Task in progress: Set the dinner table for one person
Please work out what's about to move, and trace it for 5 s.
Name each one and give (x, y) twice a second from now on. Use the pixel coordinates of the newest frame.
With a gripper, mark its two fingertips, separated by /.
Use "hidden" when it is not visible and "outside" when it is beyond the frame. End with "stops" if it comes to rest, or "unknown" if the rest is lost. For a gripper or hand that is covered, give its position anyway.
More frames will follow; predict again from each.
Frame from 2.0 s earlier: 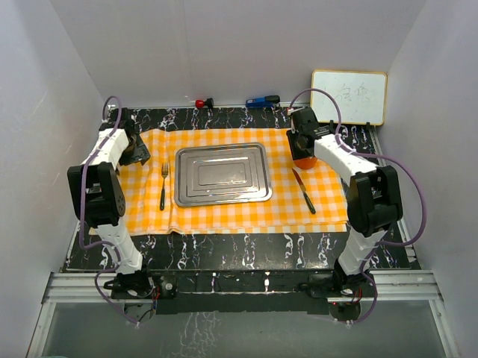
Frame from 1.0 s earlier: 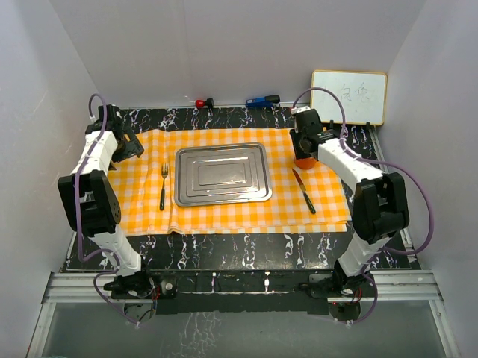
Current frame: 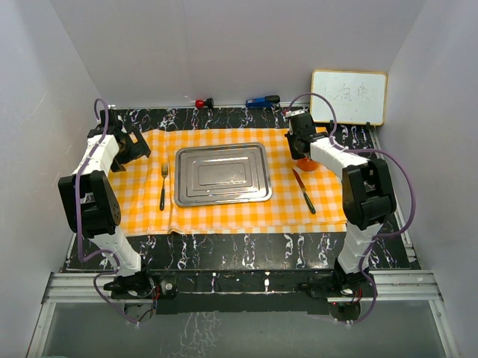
orange mug: (308, 158) (309, 139) (305, 133) (297, 137) (289, 142) (286, 143) (286, 142) (287, 141) (287, 141) stops
robot's right gripper: (296, 154)/(298, 154) (304, 147)/(306, 147) (292, 124)/(294, 123) (282, 134)/(284, 134) (277, 139)/(279, 138) (270, 135)/(277, 134) (296, 114)/(298, 114) (317, 157)/(319, 158) (312, 174)/(313, 174) (311, 175)/(313, 175) (314, 170)/(316, 171)

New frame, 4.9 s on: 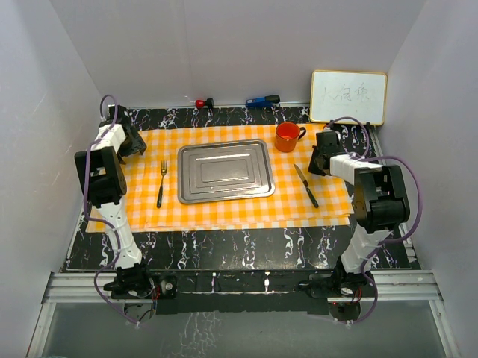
robot's left gripper: (124, 163)/(140, 154) (123, 161)/(139, 153) (122, 156)/(139, 149) (121, 157)/(139, 149) (121, 150)/(144, 141) (142, 142)/(168, 133) (144, 175)/(168, 166) (150, 193)/(173, 185) (148, 192)/(169, 184) (146, 190)/(166, 181) (151, 197)/(170, 188)
robot's right gripper: (314, 171)/(316, 171) (315, 170)/(317, 171) (319, 173)/(321, 174) (321, 175)/(323, 175) (331, 168)/(337, 170) (326, 145)/(336, 147) (310, 172)/(318, 172) (308, 185)/(316, 186) (308, 186)/(316, 187) (309, 187)/(317, 188) (308, 196)/(316, 197)

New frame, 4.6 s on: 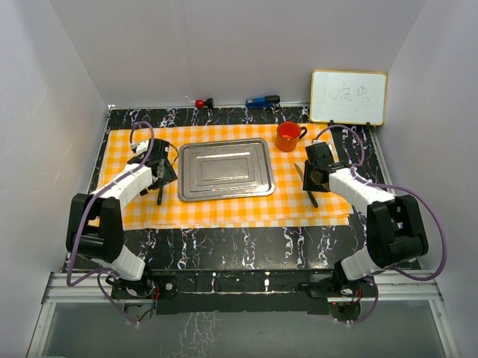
dark-handled knife: (306, 186) (307, 184) (307, 182) (301, 177) (291, 180) stops
robot's left gripper: (147, 190)/(167, 181) (151, 197)/(170, 188) (153, 195)/(172, 187) (156, 196)/(174, 188) (157, 195)/(175, 187) (157, 195)/(175, 187) (157, 194)/(176, 185) (170, 177)/(188, 168) stops
robot's right gripper: (308, 188)/(316, 188) (309, 196)/(315, 196) (309, 194)/(313, 194) (300, 187)/(304, 188) (290, 191)/(294, 192) (289, 189)/(294, 190) (289, 183)/(296, 184) (276, 177)/(281, 177) (271, 181)/(277, 182) (269, 182)/(273, 182) (266, 184)/(269, 184)

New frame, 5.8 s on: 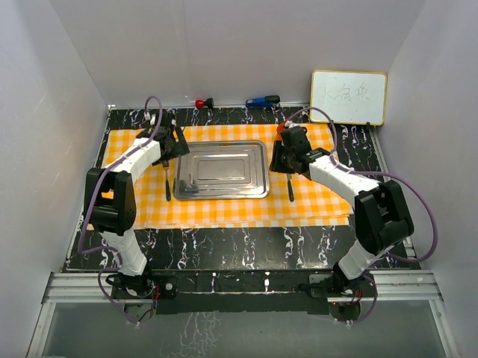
robot's left gripper: (162, 161)/(182, 153) (146, 153)/(168, 143) (143, 162)/(167, 154) (148, 188)/(167, 183) (151, 190)/(168, 186) (146, 185)/(161, 180) (138, 204)/(152, 200) (131, 209)/(143, 202) (134, 208)/(146, 201) (128, 213)/(140, 206) (113, 219)/(125, 211)
robot's right gripper: (271, 167)/(278, 168) (266, 137)/(291, 139) (269, 148)/(294, 149) (268, 147)/(292, 149) (269, 149)/(290, 152) (274, 148)/(291, 151) (300, 164)/(302, 165) (315, 174)/(317, 174) (309, 179)/(310, 179) stops

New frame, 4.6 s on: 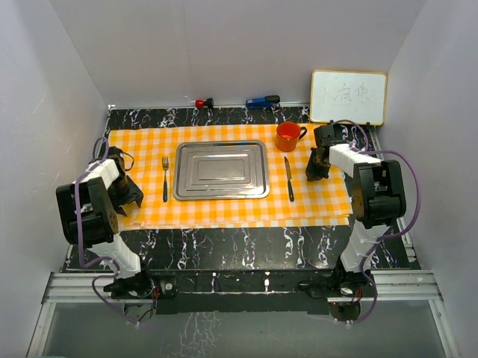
robot's left gripper: (125, 215)/(137, 207) (109, 220)/(122, 212) (99, 220)/(111, 211) (102, 191)/(114, 181) (121, 193)/(130, 186) (131, 193)/(131, 192) (131, 195)/(131, 195) (129, 197)/(130, 196) (126, 196)/(126, 196) (120, 196)/(121, 195) (114, 185)/(125, 180)

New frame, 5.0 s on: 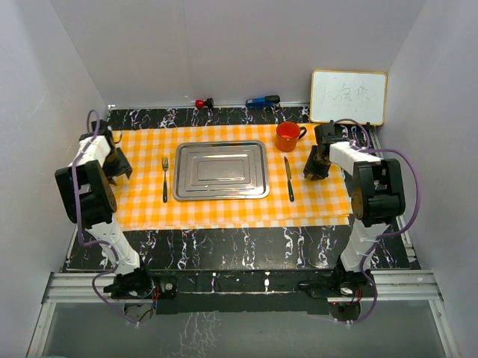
robot's left gripper: (117, 184)/(128, 178) (141, 179)/(152, 176) (155, 183)/(167, 180) (157, 187)/(168, 184) (160, 187)/(168, 185) (163, 192)/(168, 191) (163, 192)/(166, 191) (158, 193)/(161, 192) (157, 190)/(160, 190) (157, 190)/(160, 190) (148, 190)/(161, 190)
robot's right gripper: (307, 176)/(313, 178) (299, 175)/(305, 177) (291, 179)/(297, 181) stops

